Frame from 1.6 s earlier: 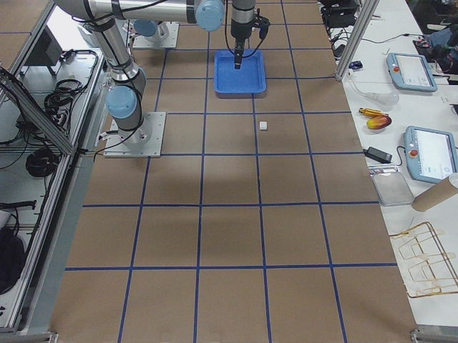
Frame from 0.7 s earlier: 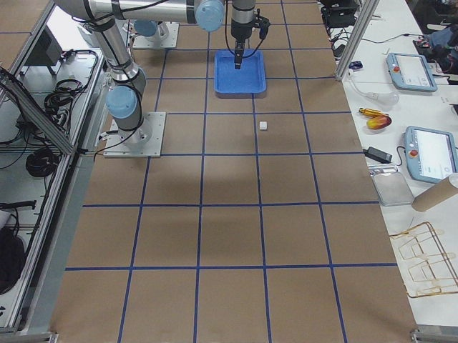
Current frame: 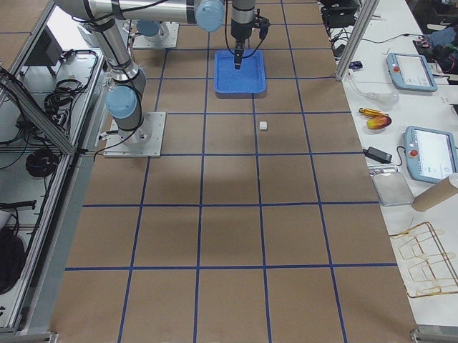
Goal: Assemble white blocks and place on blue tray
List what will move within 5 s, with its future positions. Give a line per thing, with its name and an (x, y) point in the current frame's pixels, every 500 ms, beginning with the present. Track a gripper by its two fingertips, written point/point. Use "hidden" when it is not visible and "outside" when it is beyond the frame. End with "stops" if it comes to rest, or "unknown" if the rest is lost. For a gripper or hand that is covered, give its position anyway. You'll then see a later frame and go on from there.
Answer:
small white block: hidden hidden hidden hidden hidden hidden hidden hidden hidden (251, 28) (246, 42)
robot's left gripper: outside outside/(257, 5) (259, 9)/(260, 17) (256, 16)/(256, 25) (253, 22)/(253, 30) (251, 25)/(251, 33) (251, 27)/(252, 33) (253, 29)/(253, 34) (253, 30)/(253, 33) (252, 30)/(252, 33) (247, 39)/(247, 42)
robot's right gripper: (240, 55)/(237, 69) (239, 55)/(237, 69) (240, 55)/(237, 69) (240, 55)/(238, 69) (241, 62)/(242, 77) (245, 70)/(253, 85) (247, 81)/(262, 94) (247, 98)/(265, 109) (249, 116)/(268, 124) (257, 127)/(276, 131) (261, 126)/(280, 128)

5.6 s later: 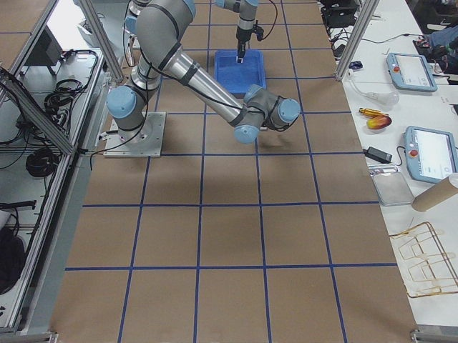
small white block: (263, 126) (263, 126) (263, 126) (263, 126) (263, 126) (263, 126) (262, 126) (262, 121) (262, 107) (256, 94) (250, 82)
small white block: (240, 60) (239, 65) (239, 70) (239, 71) (239, 71) (239, 71) (239, 71) (239, 71) hidden hidden hidden
robot's left gripper: (240, 59)/(241, 62) (240, 67)/(240, 70) (240, 69)/(240, 73) (239, 69)/(240, 75) (241, 64)/(243, 72) (247, 54)/(249, 62) (248, 52)/(250, 60) (247, 55)/(249, 62) (244, 61)/(245, 64) (243, 64)/(243, 66) (241, 66)/(242, 67)
robot's right gripper: (258, 126)/(277, 128) (252, 125)/(270, 127) (253, 124)/(270, 126) (255, 126)/(270, 127) (256, 126)/(268, 127) (256, 126)/(267, 127) (258, 127)/(265, 127) (260, 124)/(267, 124) (259, 104)/(266, 104) (254, 84)/(261, 84) (248, 78)/(254, 78)

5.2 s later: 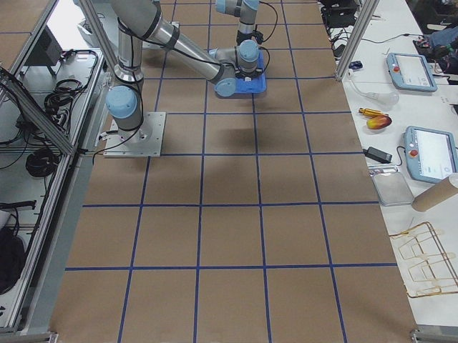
small white block: (248, 77) (244, 77) (241, 77) stops
robot's right gripper: (245, 79)/(252, 79) (241, 77)/(248, 77) (238, 78)/(244, 78) (237, 79)/(243, 79) (238, 82)/(244, 82) (238, 80)/(244, 80) (237, 79)/(243, 79) (236, 78)/(242, 78) (234, 77)/(243, 77) (233, 76)/(244, 76) (235, 73)/(250, 76)

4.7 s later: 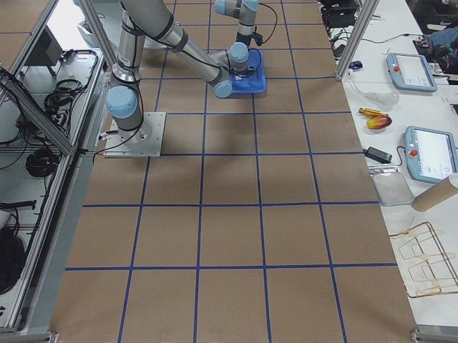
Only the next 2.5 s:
robot's left gripper: (240, 69)/(240, 70) (240, 69)/(240, 70) (242, 66)/(242, 67) (249, 49)/(249, 51) (254, 16)/(254, 18) outside/(253, 0)
robot's right gripper: (233, 76)/(245, 76) (236, 72)/(252, 76) (240, 70)/(255, 79) (246, 61)/(255, 76) (245, 62)/(247, 77) (240, 56)/(237, 71)

